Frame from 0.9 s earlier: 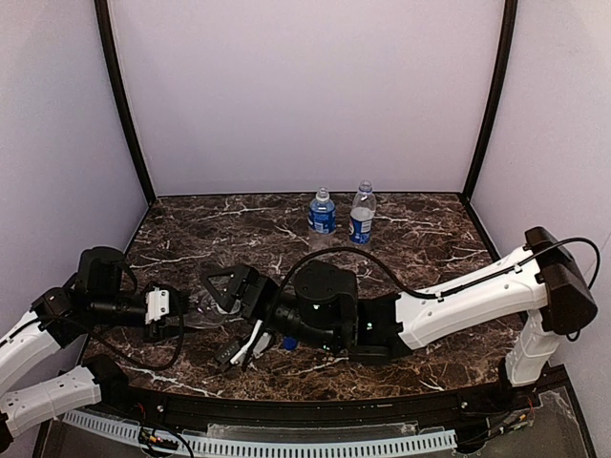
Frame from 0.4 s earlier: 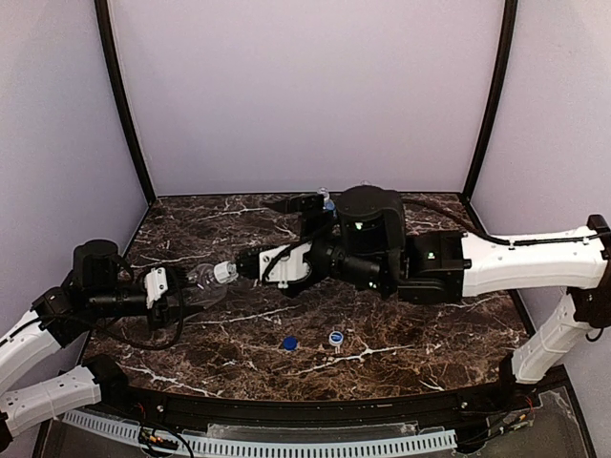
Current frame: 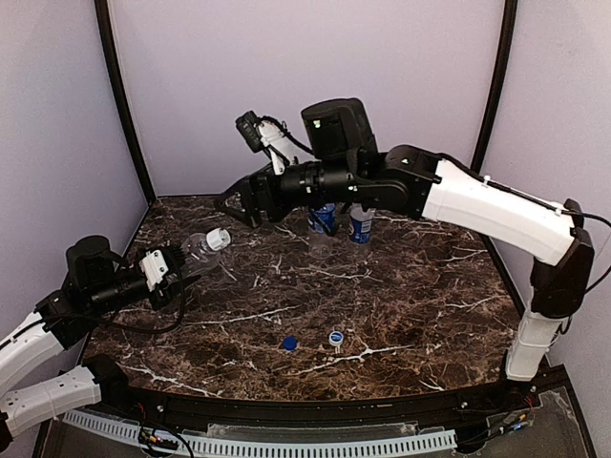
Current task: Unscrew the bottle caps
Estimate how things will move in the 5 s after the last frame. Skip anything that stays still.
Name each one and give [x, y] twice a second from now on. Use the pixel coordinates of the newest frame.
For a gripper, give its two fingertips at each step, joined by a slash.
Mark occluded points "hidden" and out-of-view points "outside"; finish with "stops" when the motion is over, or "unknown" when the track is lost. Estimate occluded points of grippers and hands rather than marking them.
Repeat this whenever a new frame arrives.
clear unlabeled plastic bottle: [188, 260] [187, 260] [187, 260] [188, 273] [190, 288] [190, 298] [181, 274] [176, 268] [179, 276] [181, 279] [189, 280]
white bottle cap: [219, 239] [217, 240] [219, 241] [230, 236] [244, 231] [256, 226] hidden hidden [365, 342] stops
robot's left gripper: [190, 254]/[199, 276] [189, 254]/[199, 275] [189, 255]/[199, 277] [199, 289]/[202, 313] [199, 317]/[197, 341] [194, 291]/[200, 313] [182, 271]/[192, 284] [177, 265]/[187, 278] [184, 272]/[192, 288] [186, 276]/[193, 292] [187, 277]/[194, 293]
robot's right gripper: [216, 206]/[243, 189] [205, 259]/[226, 250] [208, 250]/[219, 246] [221, 296]/[222, 281] [231, 320]/[221, 312] [289, 221]/[295, 205] [377, 342]/[387, 336] [361, 348]/[383, 336] [293, 279]/[320, 253] [171, 231]/[187, 210] [167, 250]/[180, 236]

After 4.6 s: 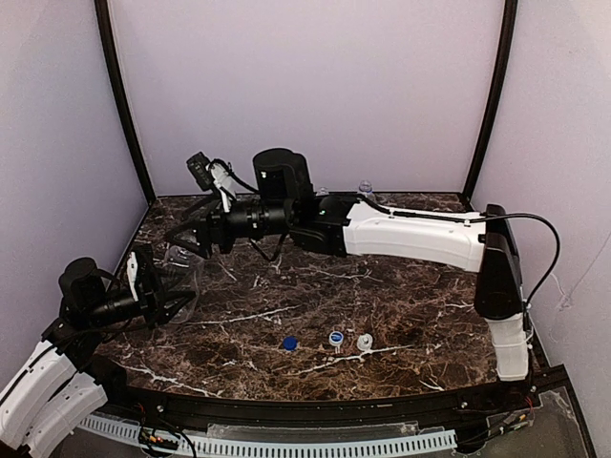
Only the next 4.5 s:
clear unlabeled plastic bottle: [181, 280] [191, 281] [201, 282] [214, 279] [258, 249] [278, 239] [281, 238] stops
robot's left gripper: [187, 276]/[193, 292] [187, 277]/[194, 293] [187, 278]/[194, 294] [182, 267]/[197, 299] [179, 264]/[196, 296] [179, 264]/[196, 296] [179, 264]/[196, 297] [180, 265]/[196, 298] [179, 264]/[196, 297] [169, 259]/[191, 286]
robot's right gripper: [168, 238]/[183, 218] [168, 252]/[181, 238] [174, 252]/[181, 245] [203, 245]/[210, 237] [253, 206]/[262, 199] [266, 212]/[274, 206] [268, 214]/[276, 208] [257, 214]/[279, 196] [285, 135]/[318, 118] [469, 201]/[503, 206]

